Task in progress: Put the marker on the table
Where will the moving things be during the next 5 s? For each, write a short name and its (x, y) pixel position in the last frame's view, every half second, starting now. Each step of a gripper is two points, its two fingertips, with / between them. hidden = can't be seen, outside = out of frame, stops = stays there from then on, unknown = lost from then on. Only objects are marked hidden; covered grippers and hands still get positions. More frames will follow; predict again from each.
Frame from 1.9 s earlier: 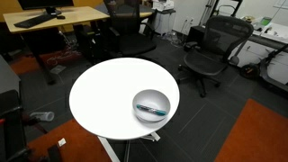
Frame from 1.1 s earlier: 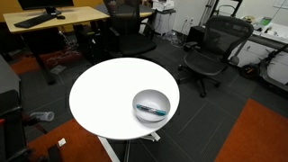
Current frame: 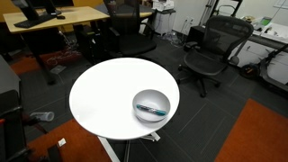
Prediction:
gripper: (38, 19)/(52, 9) (78, 54)/(88, 39) (104, 79)/(112, 61) (122, 87)/(130, 70) (134, 90)/(141, 74) (137, 95)/(143, 79) (137, 96)/(143, 80) (141, 103)/(146, 87) (146, 110)/(149, 94) (149, 115)/(152, 99) (153, 116)/(155, 101)

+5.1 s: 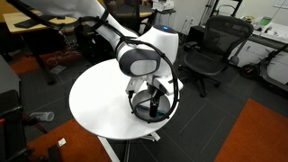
teal marker: (151, 110) (151, 110) (151, 110) (151, 106) (148, 95) (145, 82) (146, 74) (152, 76) (154, 81) (152, 83) (149, 87)
gripper: (153, 117)/(155, 101) (155, 118)/(156, 106) (156, 115)/(156, 111) (156, 112)/(156, 108) (154, 101)/(155, 98) (150, 85)/(151, 82) (152, 77)/(152, 74) (158, 80)/(158, 77) (160, 84)/(159, 82) (156, 87)/(156, 84) (156, 89)/(154, 82)

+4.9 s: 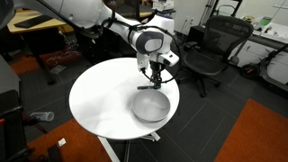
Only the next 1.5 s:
gripper: (156, 89)/(154, 83) (159, 83)/(156, 73) (158, 75)/(154, 65) (151, 73)/(147, 63)

